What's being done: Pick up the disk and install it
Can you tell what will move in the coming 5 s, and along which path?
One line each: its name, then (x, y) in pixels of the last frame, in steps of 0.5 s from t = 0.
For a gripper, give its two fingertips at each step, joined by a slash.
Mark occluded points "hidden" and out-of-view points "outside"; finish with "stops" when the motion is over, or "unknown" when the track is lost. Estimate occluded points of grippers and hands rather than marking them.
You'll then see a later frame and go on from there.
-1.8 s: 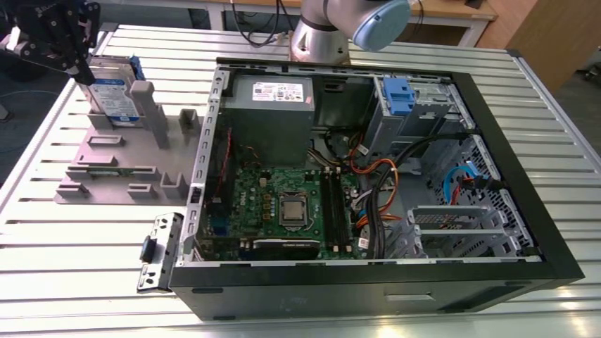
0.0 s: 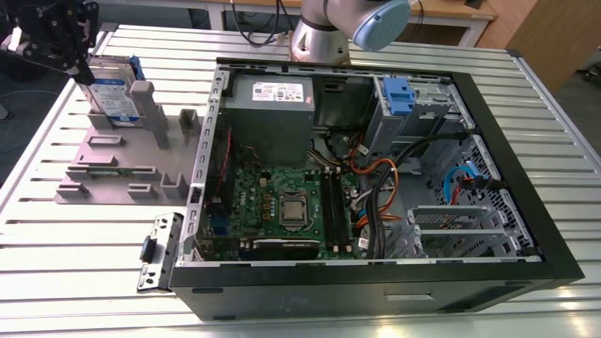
gripper: (88, 83)/(88, 83) (88, 83)/(88, 83) (88, 83)/(88, 83) (90, 81)/(86, 85) (94, 77)/(81, 88) (97, 72)/(77, 91) stops

